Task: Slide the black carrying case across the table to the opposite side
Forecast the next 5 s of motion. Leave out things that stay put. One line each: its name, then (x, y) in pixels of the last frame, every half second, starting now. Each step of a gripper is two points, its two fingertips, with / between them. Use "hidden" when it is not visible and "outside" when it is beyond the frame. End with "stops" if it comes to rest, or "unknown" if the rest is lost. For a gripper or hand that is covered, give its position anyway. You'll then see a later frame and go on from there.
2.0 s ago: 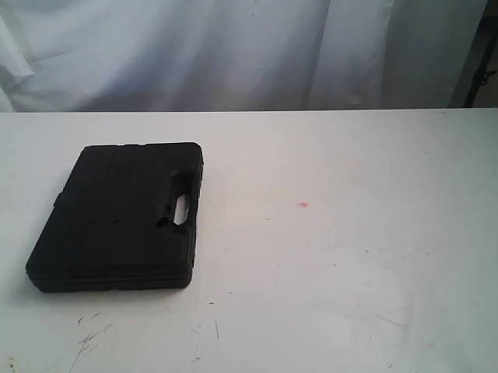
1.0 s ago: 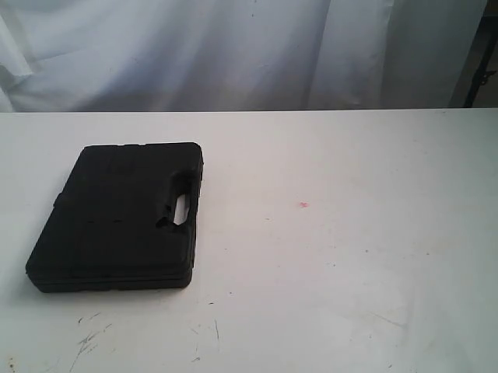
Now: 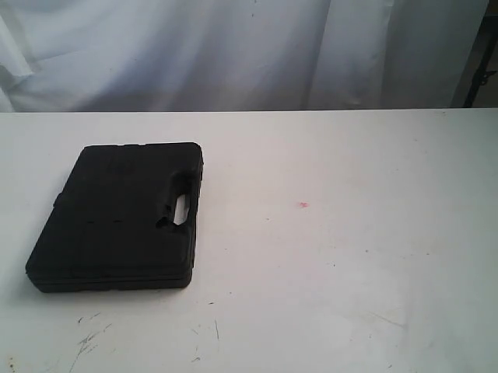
black carrying case: (121, 219) (121, 219) (121, 219) (121, 219) (121, 219) (121, 219) (121, 219) (121, 219) (128, 220) (148, 225) (176, 230)
robot's left gripper: outside outside (47, 136)/(47, 136) (165, 163)/(179, 163) (187, 177)/(209, 176) (188, 206)/(209, 205) (190, 203)/(211, 202) (193, 210)/(207, 209) (198, 213)/(207, 212) (220, 222)/(230, 221) (251, 227)/(261, 225)

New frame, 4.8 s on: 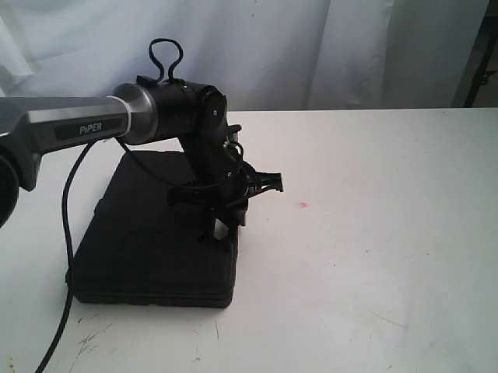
black carrying case: (163, 230) (195, 230) (222, 230) (236, 231) (247, 229) stops
robot's left gripper: (236, 225)/(246, 223) (269, 225)/(279, 223) (297, 217)/(307, 215) (307, 217)/(317, 215) (320, 216)/(330, 213) (316, 212)/(347, 203) (322, 184)/(358, 176) (324, 120)/(324, 120) (281, 90)/(281, 90) (248, 48)/(248, 48) (209, 76)/(209, 76)

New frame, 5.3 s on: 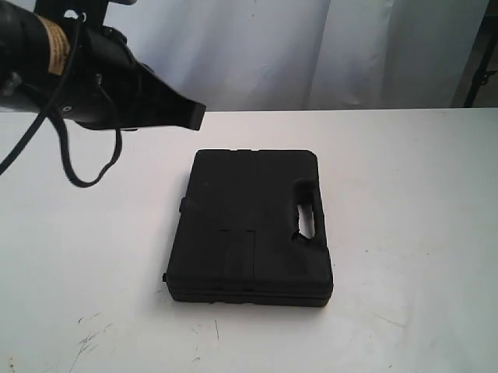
robot's left gripper: (166, 110)/(166, 110) (143, 109)/(143, 109) (90, 129)/(90, 129) outside outside outside stops

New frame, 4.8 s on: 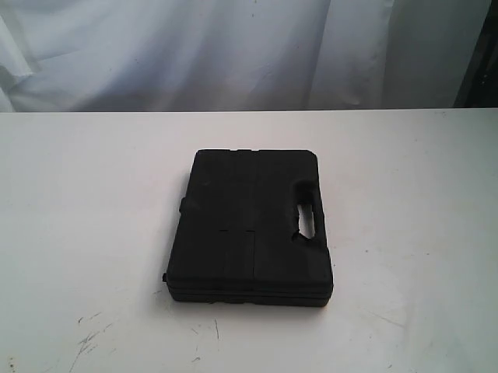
robot's right gripper: outside outside outside outside outside outside outside (449, 195)/(449, 195) (361, 183)/(361, 183) (328, 191)/(328, 191) (310, 192)/(341, 194)

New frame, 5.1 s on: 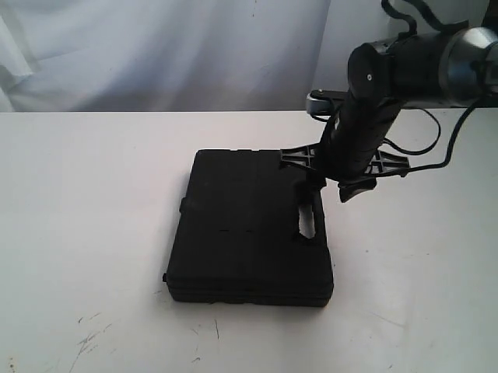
black carrying case: (251, 230) (251, 230) (270, 233) (306, 235) (358, 233) (379, 230) stops
robot's right gripper: (308, 196)/(339, 198) (304, 214)/(331, 216) (311, 220)/(322, 221) (361, 227)/(372, 227) (413, 227)/(425, 226) (434, 221)/(446, 220) (430, 220)/(450, 219) (431, 176)/(457, 179) (455, 98)/(455, 98) outside outside

